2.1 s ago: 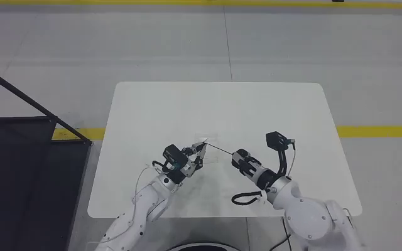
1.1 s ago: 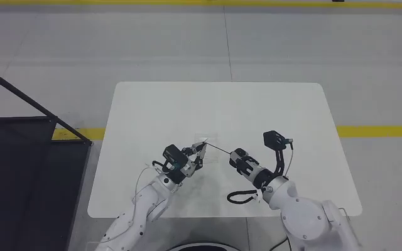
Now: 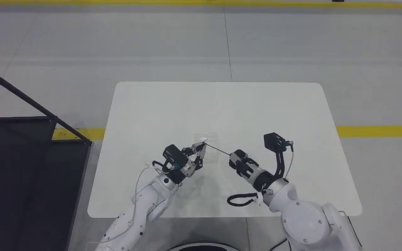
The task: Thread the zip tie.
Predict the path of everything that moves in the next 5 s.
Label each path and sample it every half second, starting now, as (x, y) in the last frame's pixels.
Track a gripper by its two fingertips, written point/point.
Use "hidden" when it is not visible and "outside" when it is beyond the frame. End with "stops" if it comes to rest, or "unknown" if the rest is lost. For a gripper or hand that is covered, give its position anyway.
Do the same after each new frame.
robot's right gripper: (230, 154)/(230, 154) (230, 153)/(230, 153) (230, 152)/(230, 152) (228, 152)/(228, 152) (226, 152)/(226, 152) (223, 152)/(224, 152) (221, 153)/(221, 153) (220, 154)/(221, 154) (222, 153)/(222, 153) stops

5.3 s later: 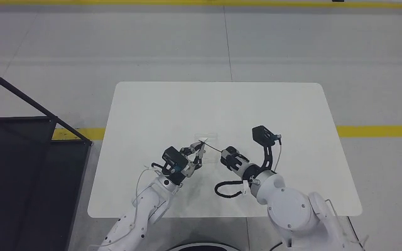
black zip tie: (210, 146) (210, 147) (210, 149) (209, 148) (209, 150) (207, 150) stops
robot's right gripper: (222, 151)/(222, 151) (219, 151)/(219, 151) (218, 154)/(218, 154) (215, 152)/(215, 152) (219, 155)/(232, 159) (230, 166)/(246, 169) (226, 174)/(232, 169) (214, 161)/(226, 158) (208, 164)/(215, 161) (206, 162)/(212, 160) (205, 162)/(210, 160)

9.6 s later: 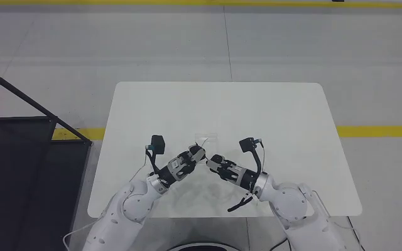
black zip tie: (202, 152) (202, 153) (203, 152) (218, 146) (232, 139) (230, 144) (227, 148) (218, 153) (213, 153) (213, 154) (223, 151)
black zip tie: hidden hidden (206, 135) (225, 131) (244, 126) (239, 131) (234, 136) (220, 141) (215, 141) (217, 143) (215, 148)
robot's left gripper: (204, 148)/(204, 149) (204, 149)/(204, 149) (203, 147)/(207, 152) (194, 145)/(200, 155) (190, 148)/(196, 164) (193, 149)/(198, 161) (201, 150)/(195, 152) (205, 150)/(200, 150) (206, 148)/(202, 147) stops
robot's right gripper: (205, 162)/(210, 160) (207, 162)/(208, 162) (208, 162)/(208, 162) (212, 159)/(212, 159) (230, 150)/(230, 150) (229, 150)/(229, 150) (230, 154)/(231, 154) (223, 157)/(223, 157) (219, 158)/(220, 158) (220, 158)/(220, 158) (235, 150)/(235, 150)

